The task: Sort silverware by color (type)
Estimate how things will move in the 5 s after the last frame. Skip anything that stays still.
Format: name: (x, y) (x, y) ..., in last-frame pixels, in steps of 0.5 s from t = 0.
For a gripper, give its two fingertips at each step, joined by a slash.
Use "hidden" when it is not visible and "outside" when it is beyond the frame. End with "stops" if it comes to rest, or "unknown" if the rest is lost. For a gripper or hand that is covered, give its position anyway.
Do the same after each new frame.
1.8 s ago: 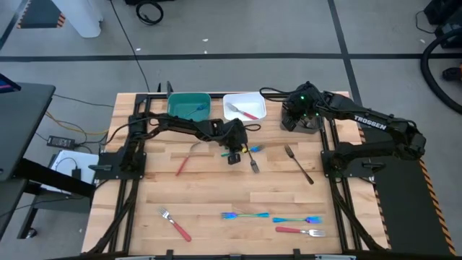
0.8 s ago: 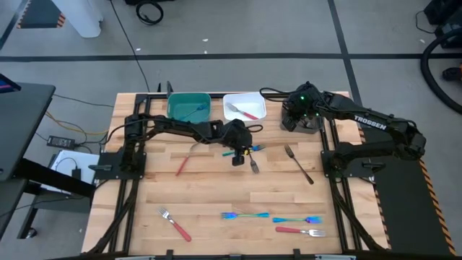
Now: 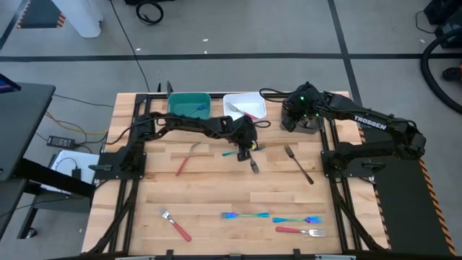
iridescent fork: (243, 151) (245, 151) (244, 150) (243, 149) (242, 148) (237, 144) stops
robot's left gripper: (253, 145)/(253, 147) (252, 149)/(252, 152) (251, 150)/(251, 151) (250, 148)/(250, 148) (249, 148)/(249, 148) (245, 142)/(245, 142) (237, 140)/(237, 140) (246, 138)/(246, 140) (252, 129)/(253, 133) (236, 119)/(237, 123) (223, 95)/(224, 99)
robot's right gripper: (283, 116)/(286, 112) (282, 117)/(285, 114) (282, 118)/(285, 114) (282, 117)/(285, 114) (282, 117)/(285, 114) (283, 118)/(285, 114) (283, 118)/(286, 115) (283, 119)/(285, 115) (282, 120)/(285, 116) (269, 125)/(272, 122) (256, 133)/(258, 132)

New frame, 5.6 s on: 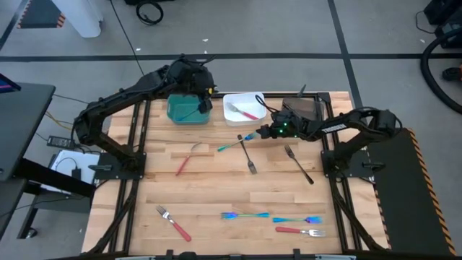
iridescent fork: (238, 142) (236, 143) (235, 143) (234, 143) (232, 142) (233, 135) (233, 125) (233, 127) (232, 127) (232, 122) (232, 119)
robot's left gripper: (216, 87)/(218, 91) (216, 88)/(217, 92) (215, 89)/(216, 94) (215, 90)/(216, 94) (212, 93)/(213, 97) (212, 98)/(213, 102) (226, 117)/(227, 121) (230, 127)/(231, 130) (231, 126)/(231, 130) (231, 126)/(231, 128) (231, 126)/(231, 126)
robot's right gripper: (256, 130)/(259, 130) (254, 133)/(256, 133) (250, 136)/(252, 136) (251, 137)/(251, 137) (248, 138)/(248, 137) (249, 128)/(249, 128) (253, 116)/(253, 116) (252, 120)/(252, 119) (251, 117)/(252, 116) stops

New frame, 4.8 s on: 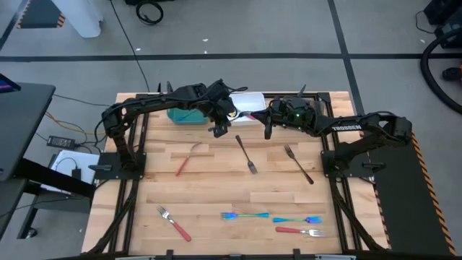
iridescent fork: (232, 120) (232, 118) (216, 108) (196, 101) (189, 108) (189, 114) stops
red-handled fork: (188, 159) (188, 159) (188, 159) (188, 159) (188, 159) (188, 159) (188, 159) (186, 159) (185, 160) (186, 158) (206, 145)
robot's left gripper: (231, 126)/(231, 126) (230, 123)/(230, 123) (211, 115)/(211, 115) (187, 103)/(187, 103) (188, 108)/(188, 109) (189, 110)/(191, 113) (193, 123)/(195, 126) (191, 149)/(193, 152) (186, 152)/(189, 155) (190, 155)/(191, 157) (206, 147)/(207, 147)

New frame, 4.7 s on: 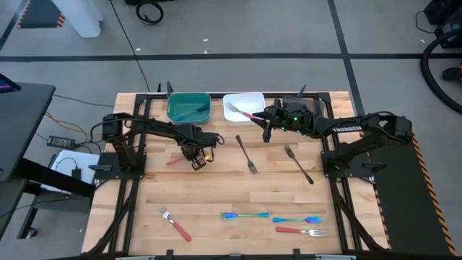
red-handled fork: (186, 157) (219, 137) (230, 130) (238, 127) (239, 126) (243, 120) (248, 109) (249, 109) (245, 116) stops
robot's left gripper: (192, 155)/(192, 155) (221, 136)/(221, 136) (247, 126)/(247, 126) (249, 129)/(249, 129) (249, 129)/(249, 129) (243, 118)/(243, 119) (234, 104)/(236, 109) (225, 105)/(227, 111) (224, 107)/(225, 113) (216, 117)/(217, 123) (220, 128)/(220, 134)
robot's right gripper: (250, 119)/(252, 115) (249, 128)/(250, 123) (249, 130)/(249, 125) (247, 126)/(248, 121) (248, 123)/(248, 122) (249, 115)/(249, 114) (254, 101)/(254, 101) (251, 99)/(252, 99) (249, 101)/(252, 98) (255, 101)/(258, 97) (275, 129)/(278, 125)

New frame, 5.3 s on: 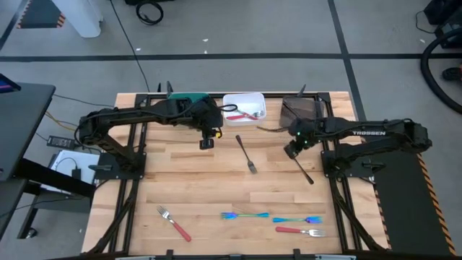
iridescent fork: (297, 220) (297, 220) (297, 220) (297, 220) (297, 220) (297, 220) (298, 219) (299, 217) (296, 214) (286, 201) (277, 174)
robot's right gripper: (289, 149)/(292, 146) (293, 164)/(296, 161) (293, 193)/(296, 190) (299, 220)/(300, 215) (299, 227)/(300, 222) (300, 226)/(301, 221) (299, 220)/(300, 216) (298, 217)/(299, 216) (297, 215)/(297, 215) (285, 202)/(285, 202) (273, 180)/(273, 180)

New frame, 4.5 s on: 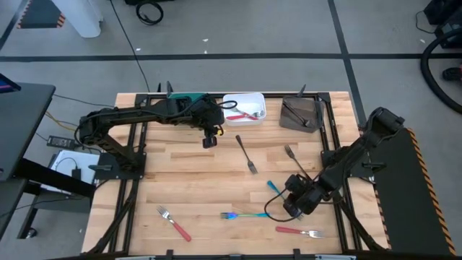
iridescent fork: (286, 201) (277, 174) (268, 146) (263, 134) (262, 130) (259, 128) (258, 127) (237, 115) (203, 96) (189, 105) (189, 113)
robot's left gripper: (222, 125)/(223, 130) (223, 127)/(224, 132) (238, 130)/(237, 136) (256, 121)/(256, 127) (258, 122)/(257, 128) (259, 121)/(258, 127) (258, 122)/(258, 122) (253, 118)/(253, 118) (216, 90)/(216, 90) (196, 91)/(196, 91) (191, 98)/(191, 98)
robot's right gripper: (285, 202)/(285, 202) (273, 180)/(273, 180) (264, 146)/(264, 146) (265, 130)/(265, 130) (261, 129)/(261, 129) (257, 127)/(257, 127) (257, 127)/(257, 127) (254, 127)/(256, 123) stops

